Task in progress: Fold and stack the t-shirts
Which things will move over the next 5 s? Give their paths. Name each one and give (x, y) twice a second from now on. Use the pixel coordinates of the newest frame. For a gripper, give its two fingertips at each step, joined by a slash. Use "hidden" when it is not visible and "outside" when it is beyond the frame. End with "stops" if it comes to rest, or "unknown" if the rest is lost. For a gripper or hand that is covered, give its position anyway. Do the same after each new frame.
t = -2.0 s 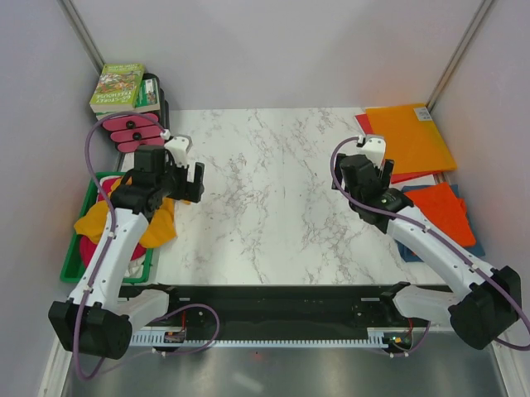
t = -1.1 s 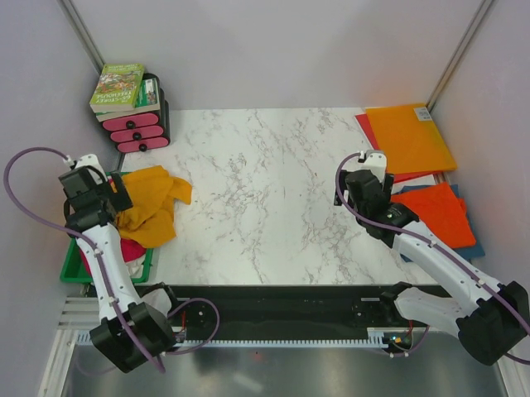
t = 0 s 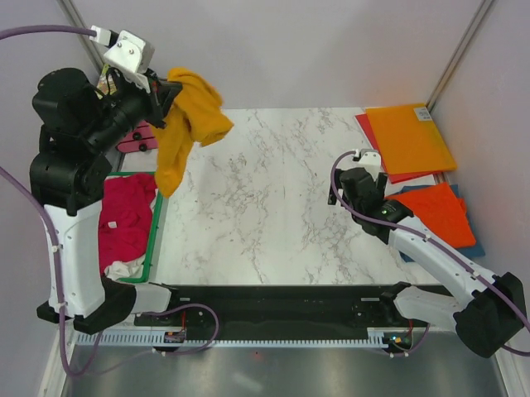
yellow t-shirt: (186, 124) (294, 205) (295, 206) (295, 206) (297, 205) (300, 203) (302, 203) (302, 203) (295, 199) (273, 185) (257, 180)
robot's left gripper: (180, 83)/(180, 83) (222, 153)/(245, 170) (189, 181)/(214, 191) (190, 185)/(215, 194) (191, 186)/(216, 195) (203, 198)/(224, 206) (222, 193)/(240, 201) (230, 201)/(236, 204) (229, 199)/(229, 199) (147, 107)/(147, 107) (142, 143)/(142, 143)
robot's right gripper: (335, 191)/(365, 193) (336, 190)/(366, 193) (335, 196)/(361, 201) (354, 203)/(372, 212) (359, 207)/(359, 207) (371, 199)/(371, 199) (372, 207)/(372, 207) (371, 209)/(371, 209) (374, 204)/(374, 204) (414, 131)/(414, 131) (398, 155)/(398, 155)

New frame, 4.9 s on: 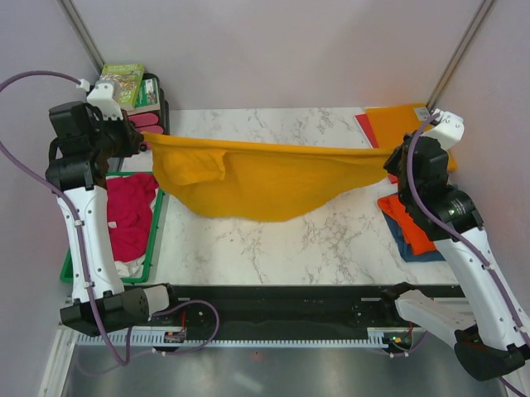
yellow t-shirt: (258, 175) (257, 192) (257, 208) (261, 183) (266, 191) (261, 226) (268, 234) (267, 219) (264, 206) (264, 195) (264, 191)
robot's left gripper: (140, 136)/(140, 136) (118, 147)/(118, 147) (119, 153)/(119, 153) (111, 136)/(111, 136) (83, 168)/(83, 168) (112, 156)/(112, 156) (177, 165)/(177, 165) (183, 151)/(183, 151) (185, 135)/(185, 135) (188, 124)/(188, 124) (178, 125)/(202, 127)
robot's right gripper: (399, 149)/(399, 149) (425, 160)/(425, 160) (413, 164)/(413, 164) (409, 154)/(409, 154) (450, 154)/(450, 154) (421, 152)/(421, 152) (360, 173)/(360, 173) (354, 157)/(354, 157) (354, 150)/(354, 150) (349, 136)/(349, 136) (339, 134)/(360, 141)

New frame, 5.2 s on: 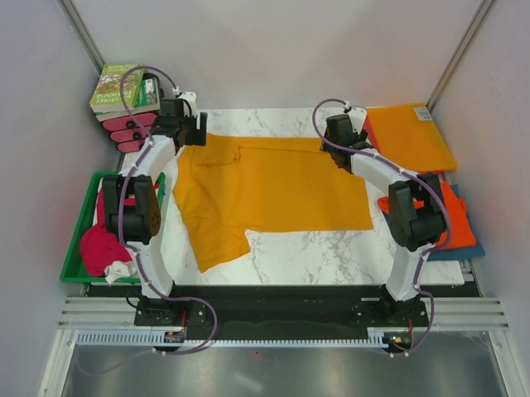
robot's left gripper: (183, 136)/(205, 139) (210, 151)/(230, 156) (207, 154)/(223, 157) (212, 162)/(217, 163) (213, 162)/(213, 162) (211, 153)/(211, 153) stops
robot's right gripper: (331, 144)/(352, 150) (320, 164)/(341, 168) (321, 164)/(340, 168) (321, 165)/(340, 169) (322, 168)/(340, 172) (346, 162)/(364, 170) (348, 149)/(361, 155) (350, 146)/(360, 151) (352, 151)/(357, 154) (354, 152)/(354, 152) (357, 130)/(357, 130)

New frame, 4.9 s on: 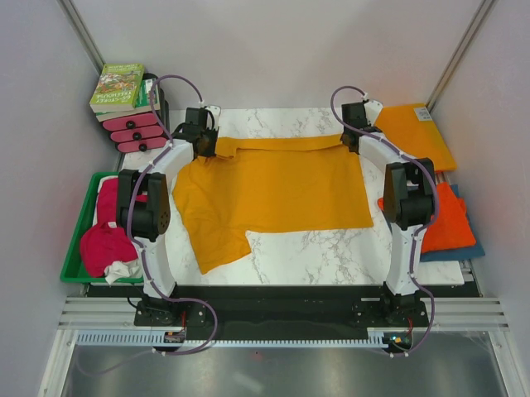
yellow t-shirt: (264, 191) (265, 191) (265, 187) (264, 196) (263, 201) (263, 201) (263, 200) (264, 189) (264, 185) (264, 181) (264, 178)
robot's left gripper: (211, 151)/(211, 151) (209, 152)/(209, 152) (198, 125)/(198, 125) (191, 147)/(191, 147) (194, 175)/(194, 175) (196, 190)/(196, 190) (196, 173)/(196, 173) (196, 135)/(196, 135) (198, 124)/(198, 124) (198, 115)/(198, 115) (197, 100)/(197, 100)
robot's right gripper: (354, 140)/(354, 140) (358, 129)/(358, 129) (361, 124)/(361, 124) (368, 144)/(368, 144) (366, 178)/(366, 178) (363, 188)/(363, 188) (362, 167)/(362, 167) (357, 136)/(357, 136) (357, 123)/(357, 123) (357, 116)/(357, 116) (358, 117)/(358, 117)

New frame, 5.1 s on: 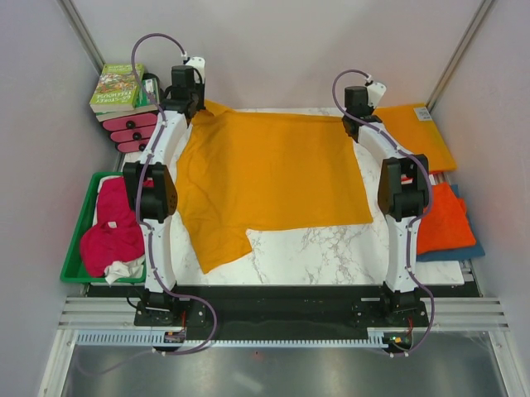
yellow t-shirt: (264, 178) (264, 183) (264, 188) (263, 192) stops
robot's left gripper: (197, 100)/(197, 100) (199, 112)/(199, 112) (196, 132)/(196, 132) (195, 144)/(195, 144) (195, 157)/(195, 157) (195, 162)/(195, 162) (196, 168)/(196, 168) (190, 170)/(201, 172) (195, 139)/(200, 140) (199, 149)/(206, 150) (191, 149)/(203, 151)
robot's right gripper: (358, 118)/(358, 118) (357, 128)/(357, 128) (361, 133)/(361, 133) (360, 151)/(360, 151) (360, 154)/(360, 154) (360, 162)/(360, 162) (360, 164)/(360, 164) (355, 163)/(369, 170) (353, 141)/(353, 141) (343, 153)/(343, 153) (333, 144)/(344, 149)

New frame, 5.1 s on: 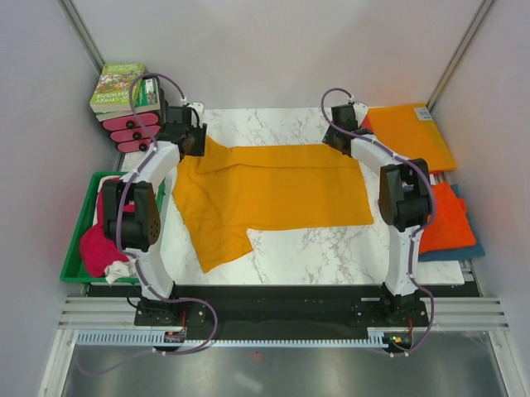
robot's left gripper: (191, 149)/(202, 150) (199, 170)/(204, 171) (205, 170)/(206, 170) (205, 161)/(205, 161) (208, 135)/(208, 135) (201, 150)/(214, 152) (202, 151)/(215, 154) (209, 160)/(214, 161) (209, 161)/(209, 161) (206, 157)/(206, 157) (204, 167)/(204, 167)
robot's right gripper: (329, 140)/(341, 145) (281, 158)/(292, 158) (275, 170)/(286, 170) (274, 171)/(284, 170) (272, 177)/(282, 176) (268, 179)/(278, 179) (268, 180)/(277, 179) (268, 180)/(277, 179) (268, 180)/(277, 179) (268, 184)/(277, 184) (269, 186)/(278, 185)

